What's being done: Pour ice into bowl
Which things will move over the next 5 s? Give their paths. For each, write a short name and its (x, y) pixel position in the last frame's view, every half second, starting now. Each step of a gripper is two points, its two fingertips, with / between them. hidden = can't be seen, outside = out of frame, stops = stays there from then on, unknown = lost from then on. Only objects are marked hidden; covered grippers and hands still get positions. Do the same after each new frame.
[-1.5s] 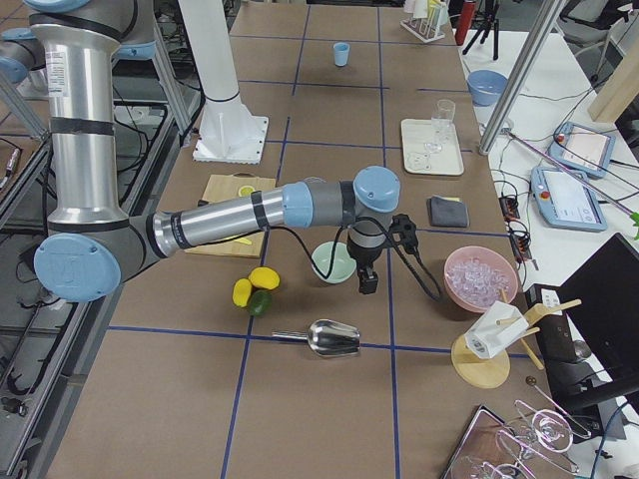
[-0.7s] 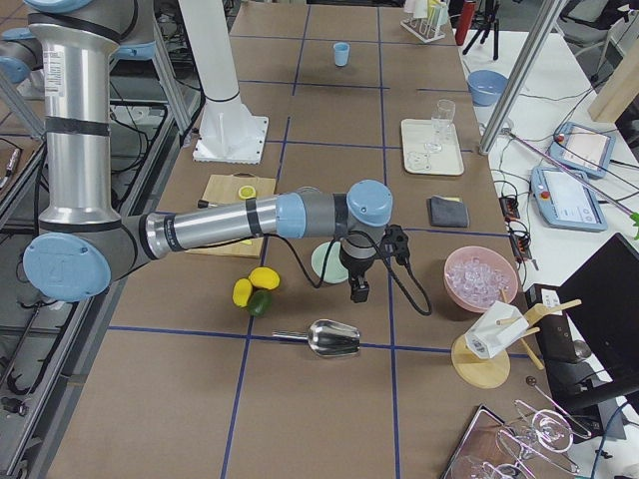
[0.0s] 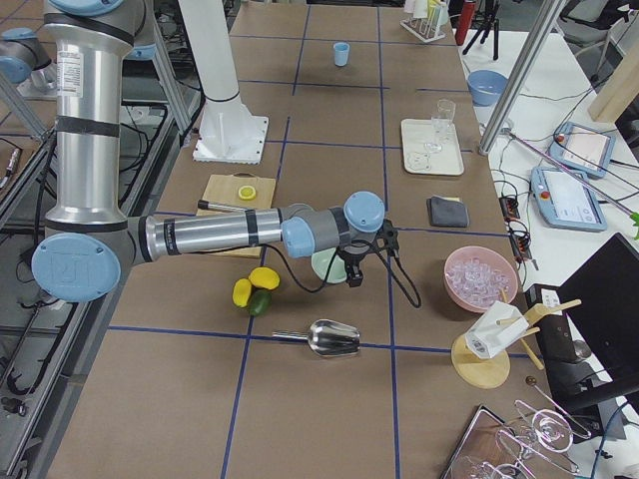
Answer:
pale green bowl: (333, 262) (333, 262) (333, 262) (339, 243) (352, 201) (360, 165) (353, 148) (346, 130) (342, 119) stops
robot's left gripper: outside outside outside outside outside outside outside outside outside/(363, 4) (374, 4)/(364, 11) (370, 10)/(361, 17)
robot's right gripper: (342, 249)/(349, 279) (342, 256)/(348, 284) (334, 261)/(338, 287) (334, 274)/(335, 278) (349, 235)/(349, 236) (351, 164)/(350, 165) (335, 127)/(334, 128) (331, 123)/(331, 124) (332, 118)/(327, 127) (343, 104)/(332, 123) (353, 110)/(341, 131)

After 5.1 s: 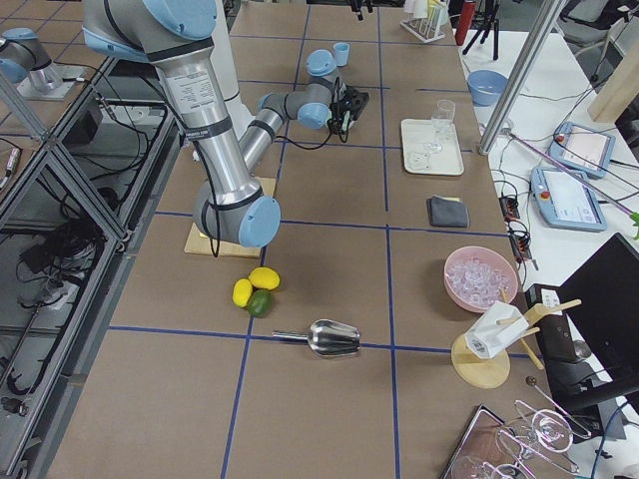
robot's left gripper: (369, 12)/(360, 19) (358, 18)/(352, 27) (344, 23)/(341, 31) (338, 31)/(335, 39) (334, 36)/(330, 45) (333, 44)/(330, 53) (336, 46)/(334, 56) (341, 43)/(340, 53) (344, 45)/(342, 56) (345, 48)/(344, 59) (347, 48)/(347, 59)

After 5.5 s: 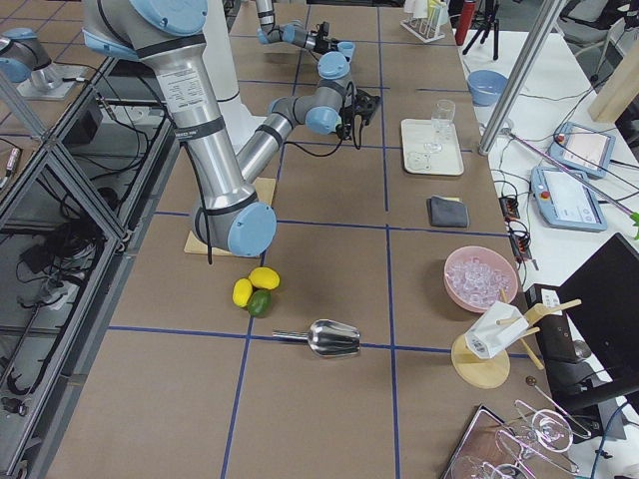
light blue cup: (345, 53) (348, 57) (352, 61) (355, 67) (358, 71) (356, 76) (352, 83) (350, 85) hidden hidden hidden
robot's left gripper: (349, 50)/(349, 58) (353, 50)/(350, 60) (359, 59)/(353, 69) (364, 67)/(357, 79) (368, 66)/(361, 80) (367, 72)/(361, 88) (362, 79)/(355, 94) (361, 81)/(354, 93) (357, 82)/(352, 92) (348, 86)/(344, 93) (348, 87)/(345, 90)
robot's right gripper: (362, 116)/(350, 138) (362, 116)/(350, 137) (364, 118)/(352, 140) (365, 125)/(352, 148) (366, 128)/(353, 151) (367, 130)/(354, 152) (367, 130)/(354, 152) (368, 130)/(355, 153) (369, 135)/(356, 158) (369, 142)/(355, 164) (371, 147)/(356, 169)

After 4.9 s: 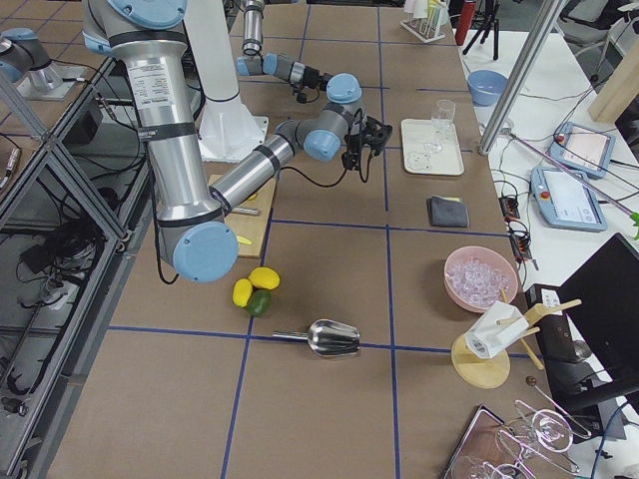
light blue cup: hidden hidden hidden (344, 72) (349, 56) (355, 41) (358, 35) (358, 35) (359, 40) (359, 48) (362, 53)
robot's left gripper: (348, 87)/(345, 91) (350, 83)/(347, 87) (352, 70)/(350, 78) (352, 65)/(350, 72) (357, 48)/(355, 59) (366, 29)/(364, 44) (367, 21)/(366, 38) (367, 24)/(366, 42) (367, 32)/(364, 50) (369, 42)/(363, 58) (374, 52)/(367, 68)

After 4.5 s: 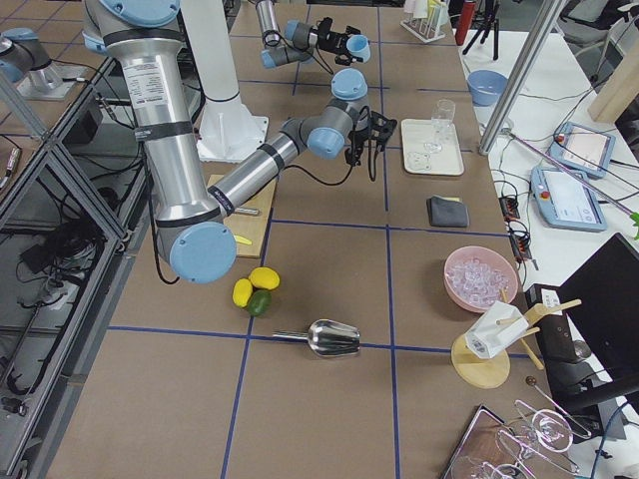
light blue cup: (359, 48) (362, 53) (365, 59) (365, 57) (362, 48) (357, 48) (352, 51) (348, 53) (345, 56) stops
robot's left gripper: (369, 42)/(363, 58) (374, 52)/(367, 68) (376, 58)/(369, 72) (369, 60)/(363, 72) (365, 48)/(362, 58) (364, 43)/(362, 52) (356, 51)/(354, 59) (352, 51)/(351, 59) (349, 53)/(348, 61) stops
robot's right gripper: (371, 140)/(358, 163) (371, 138)/(358, 162) (371, 135)/(358, 159) (370, 133)/(358, 157) (370, 130)/(357, 154) stops

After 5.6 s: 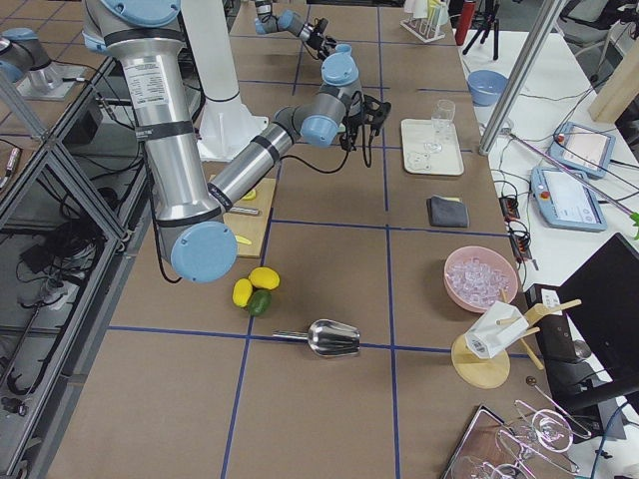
pale green bowl: (340, 119) (340, 119) (340, 119) (340, 119) (340, 119) (340, 119) (340, 119) (341, 125) (342, 149) (343, 173) (343, 194)
robot's left gripper: (341, 51)/(336, 62) (333, 45)/(325, 57) (334, 38)/(324, 50) (345, 28)/(334, 40) (363, 25)/(352, 37) (381, 17)/(372, 28) stops
robot's right gripper: (366, 124)/(354, 148) (365, 122)/(353, 147) (358, 115)/(347, 139) (348, 107)/(338, 130) (342, 109)/(333, 129) (339, 112)/(331, 130) (341, 116)/(334, 132) (337, 126)/(333, 135) (334, 130)/(333, 130) (338, 152)/(338, 152) (341, 220)/(341, 221)

